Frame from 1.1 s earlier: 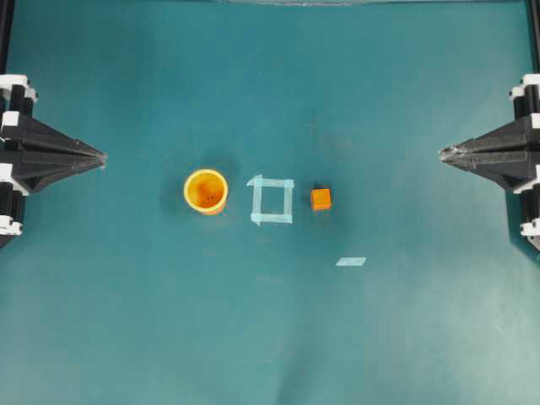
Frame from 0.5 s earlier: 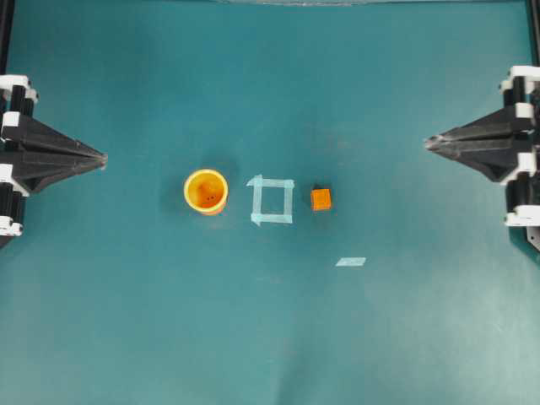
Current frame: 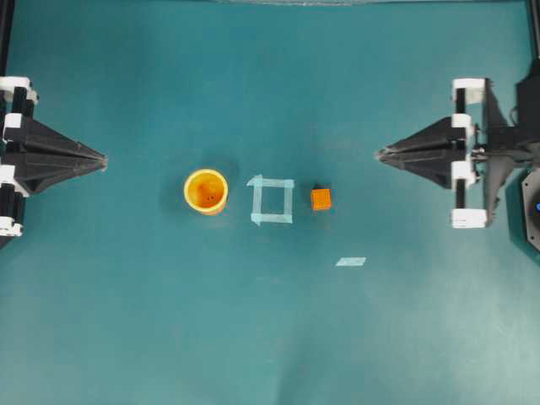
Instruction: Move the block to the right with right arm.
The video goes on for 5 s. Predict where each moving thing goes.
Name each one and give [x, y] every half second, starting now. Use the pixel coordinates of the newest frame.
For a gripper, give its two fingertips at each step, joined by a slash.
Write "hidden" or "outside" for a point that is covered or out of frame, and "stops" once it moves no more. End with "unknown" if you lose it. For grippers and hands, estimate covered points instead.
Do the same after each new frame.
orange block: [321, 199] [321, 199] [321, 199] [321, 199] [323, 199] [333, 193] [365, 181] [421, 174] [475, 175] [521, 180] [538, 181]
right gripper: [376, 153]/[376, 158] [341, 152]/[338, 180] [326, 170]/[321, 199] [325, 183]/[322, 210] [325, 186]/[323, 210] [335, 182]/[332, 204] [367, 168]/[364, 194] [422, 159]/[419, 188] outside outside outside

